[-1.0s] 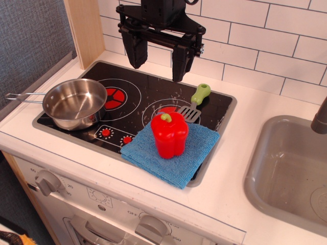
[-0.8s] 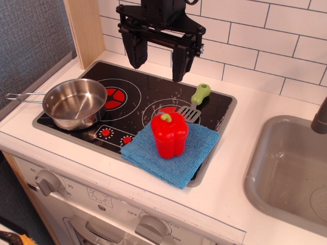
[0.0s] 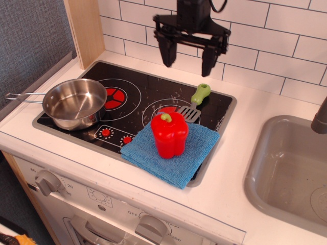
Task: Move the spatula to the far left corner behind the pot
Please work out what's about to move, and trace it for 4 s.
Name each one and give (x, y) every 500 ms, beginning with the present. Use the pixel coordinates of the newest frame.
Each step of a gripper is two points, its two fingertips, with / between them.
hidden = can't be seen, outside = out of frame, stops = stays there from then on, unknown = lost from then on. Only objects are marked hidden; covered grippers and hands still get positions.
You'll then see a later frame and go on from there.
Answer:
green-handled spatula: (195, 104) (195, 104) (195, 104) (191, 96) (169, 54) (125, 52) (107, 59) (119, 68) (119, 68)
black robot gripper: (169, 66)/(205, 76) (176, 88)/(207, 97) (187, 105)/(202, 110) (183, 98)/(197, 102) (163, 55)/(177, 58) (119, 55)/(133, 58) (101, 62)/(114, 65) (102, 62)/(127, 67) (109, 46)/(140, 51)

